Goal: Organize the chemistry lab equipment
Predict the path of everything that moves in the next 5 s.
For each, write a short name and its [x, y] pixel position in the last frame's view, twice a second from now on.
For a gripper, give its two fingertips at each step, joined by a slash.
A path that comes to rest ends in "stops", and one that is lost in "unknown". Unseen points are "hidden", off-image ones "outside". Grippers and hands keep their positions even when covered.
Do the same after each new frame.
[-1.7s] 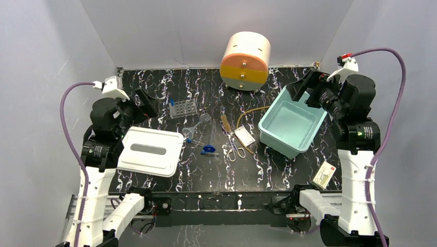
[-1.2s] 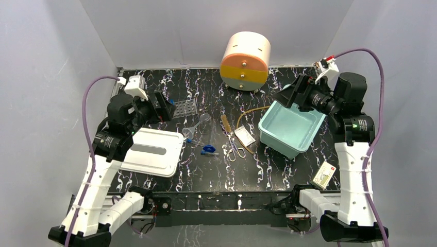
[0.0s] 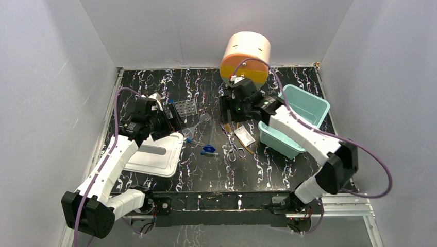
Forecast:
blue-capped test tube: [210, 154] [210, 154] [210, 154] [210, 154] [210, 154] hidden hidden hidden [203, 147] [201, 146] [198, 145]
graduated cylinder with blue base: [211, 136] [211, 136] [211, 136] [211, 137] [211, 138] hidden hidden [225, 159] stops
left gripper: [184, 125]/[175, 135] [186, 130]/[176, 140] [187, 134]/[176, 143] [187, 133]/[176, 142] [184, 132]/[173, 142] [177, 134]/[166, 145] [175, 138]/[163, 150] [180, 141]/[169, 153] [189, 143]/[181, 152] [194, 142]/[189, 148] [194, 142]/[191, 145]
right gripper: [222, 120]/[229, 124] [217, 128]/[224, 131] [214, 140]/[223, 141] [214, 153]/[222, 155] [210, 159]/[219, 163] [206, 162]/[214, 167] [205, 162]/[213, 167] [208, 161]/[213, 164] [205, 156]/[209, 159] [200, 150]/[204, 154] [197, 149]/[201, 153]

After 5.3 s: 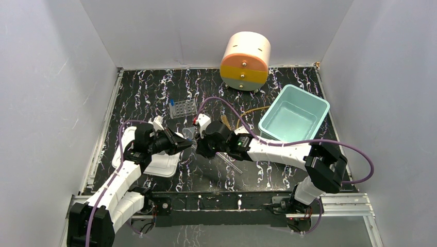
blue-capped test tube: [197, 145] [185, 132] [172, 115] hidden hidden hidden hidden hidden hidden hidden hidden
left gripper: [193, 142]/[191, 145] [181, 130]/[179, 132] [169, 112]/[167, 115] [173, 111]/[170, 113] [173, 110]/[170, 112] [173, 113]/[169, 114] [173, 114]/[169, 115] [172, 115]/[169, 116] [172, 117]/[169, 117] [173, 119]/[170, 120] [173, 120]/[169, 121]
right gripper: [197, 149]/[201, 154] [197, 148]/[205, 156] [212, 132]/[218, 139] [220, 127]/[226, 134] [221, 126]/[227, 132] [221, 125]/[228, 132] [222, 125]/[228, 132] [223, 126]/[229, 133] stops

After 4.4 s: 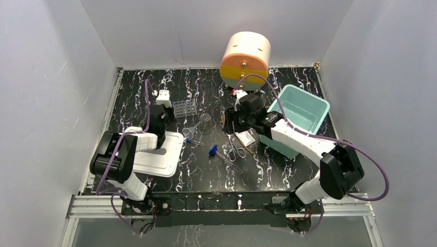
left gripper: [173, 119]/[170, 119] [173, 120]/[169, 121] [173, 121]/[168, 123] [175, 115]/[165, 119] [177, 108]/[167, 114] [175, 104]/[165, 111] [168, 104]/[157, 113] [159, 100]/[147, 112] [158, 100]/[146, 112] [160, 106]/[148, 119] [176, 115]/[166, 126]
right gripper: [225, 127]/[231, 133] [225, 127]/[231, 133] [226, 127]/[232, 133] [226, 127]/[232, 133] [226, 127]/[232, 133] [216, 131]/[223, 137] [200, 138]/[208, 143] [194, 142]/[202, 147] [197, 143]/[201, 145] [200, 143]/[204, 146] [199, 138]/[203, 142]

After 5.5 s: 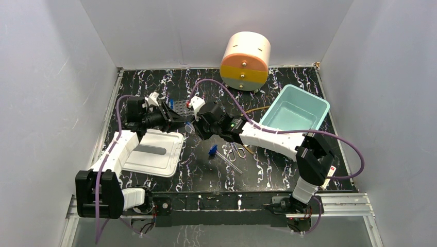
blue-capped test tube: [193, 128] [193, 127] [193, 135] [194, 139] [195, 139] hidden hidden hidden hidden hidden [196, 101]
left gripper: [188, 119]/[183, 126] [190, 120]/[184, 128] [186, 129]/[181, 137] [179, 130]/[174, 141] [173, 131]/[169, 141] [173, 131]/[168, 141] [172, 131]/[167, 141] [172, 131]/[167, 141] [176, 125]/[171, 136] [182, 116]/[176, 126] [189, 106]/[182, 117]
right gripper: [197, 133]/[201, 136] [197, 132]/[201, 138] [198, 132]/[205, 138] [198, 139]/[205, 143] [194, 139]/[203, 145] [193, 138]/[201, 143] [193, 137]/[201, 142] [193, 137]/[198, 140] [193, 127]/[197, 130] [193, 110]/[196, 114] [193, 94]/[196, 98]

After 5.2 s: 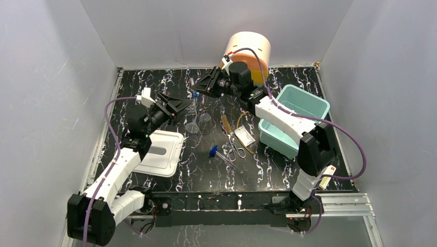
blue-capped test tube: [196, 101] [196, 101] [197, 102] [200, 103] [204, 106] [205, 108] [206, 109] [206, 109] [208, 103] [212, 90] [213, 90]
left gripper: [192, 102]/[184, 113] [196, 99]/[190, 109] [199, 101]/[194, 107] [201, 105]/[197, 108] [204, 112]/[202, 115] [205, 116]/[202, 119] [205, 117]/[203, 120] [205, 116]/[203, 119] [206, 109]/[204, 114] [206, 94]/[205, 104] [206, 90]/[203, 100]
right gripper: [193, 87]/[195, 91] [191, 90]/[194, 94] [191, 92]/[196, 97] [195, 93]/[200, 98] [204, 97]/[207, 100] [206, 99]/[209, 102] [207, 100]/[210, 103] [208, 99]/[210, 102] [210, 93]/[213, 97] [216, 82]/[218, 86] [216, 83]/[219, 86]

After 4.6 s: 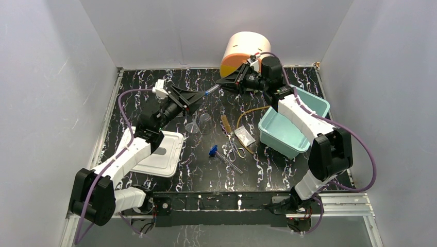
blue-capped test tube: [212, 90] [213, 90] [214, 90] [214, 91] [201, 95] [185, 105] [178, 109] [176, 107] stops
left gripper: [206, 92]/[203, 102] [206, 90]/[203, 100] [209, 93]/[207, 96] [209, 93]/[207, 96] [197, 95]/[195, 99] [185, 104]/[182, 106] [180, 105]/[176, 106] [178, 103]/[174, 103] [178, 102]/[173, 103] stops
right gripper: [216, 82]/[218, 86] [216, 83]/[219, 87] [216, 83]/[220, 87] [216, 83]/[222, 92] [222, 87]/[232, 97] [228, 92]/[239, 101] [231, 95]/[241, 103] stops

